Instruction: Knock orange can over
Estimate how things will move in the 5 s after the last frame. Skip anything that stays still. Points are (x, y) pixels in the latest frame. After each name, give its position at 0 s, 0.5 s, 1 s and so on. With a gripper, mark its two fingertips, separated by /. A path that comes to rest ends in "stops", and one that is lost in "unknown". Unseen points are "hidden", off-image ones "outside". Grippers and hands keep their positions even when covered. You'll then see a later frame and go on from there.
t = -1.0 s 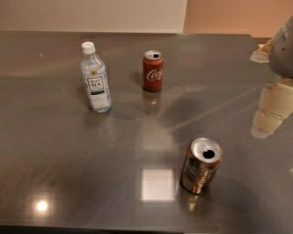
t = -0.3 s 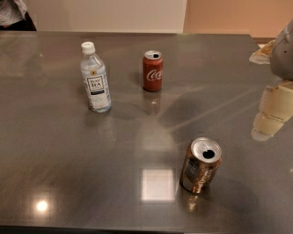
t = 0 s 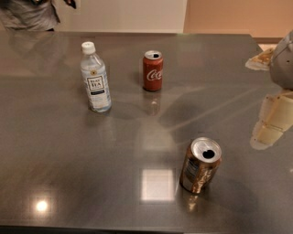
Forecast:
orange can: (201, 165) (201, 165) (201, 165) (201, 165) (201, 165) (199, 164) (198, 163) (201, 154) (205, 145) (217, 122) (223, 113)
robot gripper: (246, 65)/(256, 147) (232, 81)/(248, 168) (220, 92)/(239, 183) (207, 101)/(230, 193) (195, 111)/(220, 204) (191, 124)/(208, 191) (187, 137)/(195, 177) (191, 128)/(197, 167) (194, 119)/(199, 156) (206, 98)/(209, 132) (212, 91)/(215, 123)

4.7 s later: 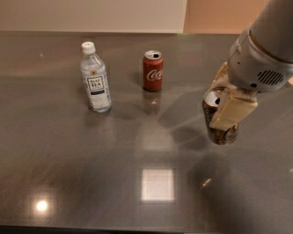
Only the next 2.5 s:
orange can: (221, 116) (224, 111) (223, 110) (217, 111) (194, 116) (172, 121)
robot gripper: (210, 93)/(212, 126) (213, 91)/(217, 121) (211, 90)/(217, 119) (208, 95)/(212, 121) (204, 89)/(209, 134) (201, 82)/(207, 145)

